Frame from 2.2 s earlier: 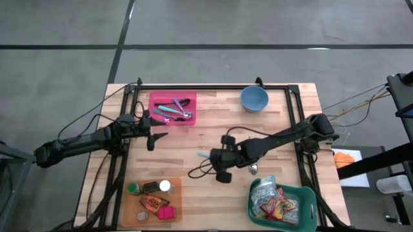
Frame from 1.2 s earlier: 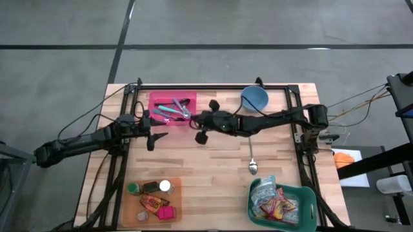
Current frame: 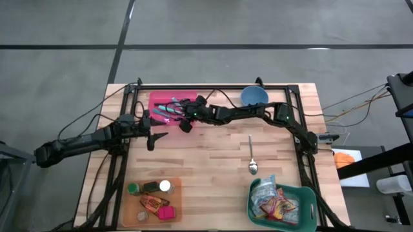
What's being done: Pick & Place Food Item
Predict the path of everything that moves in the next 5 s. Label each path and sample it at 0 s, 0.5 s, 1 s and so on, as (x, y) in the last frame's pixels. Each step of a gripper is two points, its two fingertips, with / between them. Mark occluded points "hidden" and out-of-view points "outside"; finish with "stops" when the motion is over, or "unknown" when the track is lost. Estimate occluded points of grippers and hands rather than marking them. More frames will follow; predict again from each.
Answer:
robot's right gripper: (183, 111)/(183, 111) (181, 113)/(183, 111) (180, 114)/(182, 111) (178, 118)/(180, 114) (198, 134)/(200, 130) (223, 142)/(225, 139) (244, 151)/(248, 149) (248, 157)/(252, 156) (249, 159)/(253, 158) stops

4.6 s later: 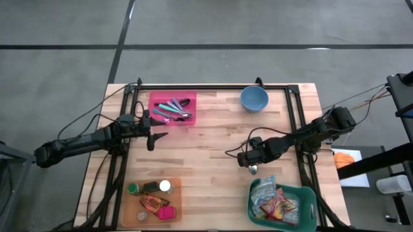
silver metal spoon: (252, 157) (252, 157) (253, 157) (242, 146) (230, 136) (219, 126) (209, 116) (195, 112) (181, 109) (176, 110) (172, 110)
robot's right gripper: (249, 159)/(253, 158) (252, 159)/(253, 159) (252, 159)/(253, 159) (250, 158)/(251, 158) (238, 144)/(239, 144) (221, 128)/(221, 128) (208, 118)/(208, 117) (194, 110)/(194, 109) (178, 106)/(178, 106) (177, 107)/(177, 107) (176, 110)/(178, 107)

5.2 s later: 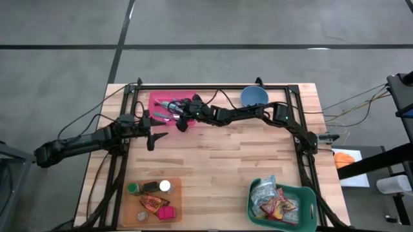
robot's right gripper: (175, 110)/(178, 107) (173, 110)/(176, 106) (183, 119)/(185, 115) (205, 136)/(206, 132) (213, 142)/(214, 137) (225, 149)/(224, 144) (249, 142)/(249, 137) (261, 149)/(259, 144) stops

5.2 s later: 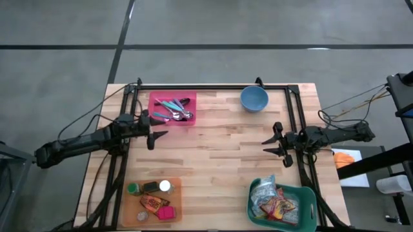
robot's left gripper: (166, 123)/(168, 132) (165, 125)/(165, 135) (163, 129)/(161, 139) stops

